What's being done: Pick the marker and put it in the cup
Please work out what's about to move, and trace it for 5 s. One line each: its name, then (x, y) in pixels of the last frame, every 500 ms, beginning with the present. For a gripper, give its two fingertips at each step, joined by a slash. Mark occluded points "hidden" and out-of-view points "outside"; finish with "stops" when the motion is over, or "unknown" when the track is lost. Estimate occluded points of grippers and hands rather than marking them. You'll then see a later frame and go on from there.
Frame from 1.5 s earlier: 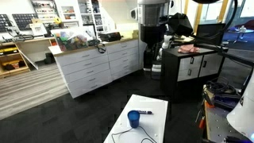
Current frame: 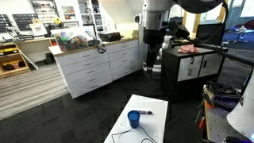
gripper: (150, 62)/(149, 72) (153, 70)/(153, 81) (152, 78)/(152, 89) (152, 80)/(153, 91) (153, 81)/(154, 92) (155, 84)/(156, 96) (153, 87)/(155, 99) (153, 89)/(155, 100) (153, 90)/(155, 102) (150, 90)/(151, 100) (149, 94)/(149, 105)

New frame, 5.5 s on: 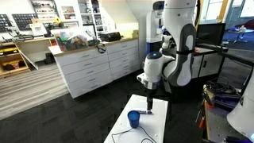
gripper: (148, 99)/(148, 109) (148, 103)/(149, 113) (148, 106)/(149, 117) (148, 108)/(150, 119) (149, 110)/(150, 120) (149, 111)/(150, 120) (149, 114)/(149, 118) (149, 116)/(149, 117) (150, 116)/(150, 117) (150, 113)/(150, 119) (149, 108)/(148, 117)

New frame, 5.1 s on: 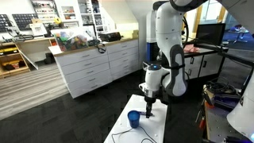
purple marker: (145, 114) (145, 113) (144, 112) (144, 112) (144, 111) (146, 107) (150, 103) (150, 99) (149, 96) (150, 94) (149, 94)
gripper: (148, 108)/(147, 117) (148, 110)/(148, 119) (148, 111)/(148, 117) (146, 112)/(146, 114) (147, 111)/(146, 113) (149, 106)/(149, 108) (153, 102)/(152, 104) (155, 98)/(154, 99) (153, 94)/(153, 95) (155, 92)/(155, 93) (154, 90)/(154, 92)

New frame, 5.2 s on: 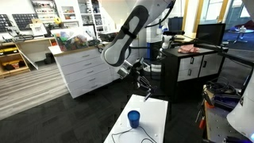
purple marker: (149, 94) (145, 95) (140, 97) (136, 103) (136, 105) (136, 106) (138, 109) (138, 111) (138, 112) (136, 115) (136, 115)
gripper: (153, 91)/(153, 92) (148, 92)/(148, 93) (143, 93)/(143, 94) (140, 97)/(141, 98) (139, 99)/(139, 101) (139, 102)/(139, 103) (140, 105)/(141, 106) (141, 106)/(142, 107) (140, 107)/(140, 108) (136, 105)/(138, 108) (133, 102)/(134, 108)

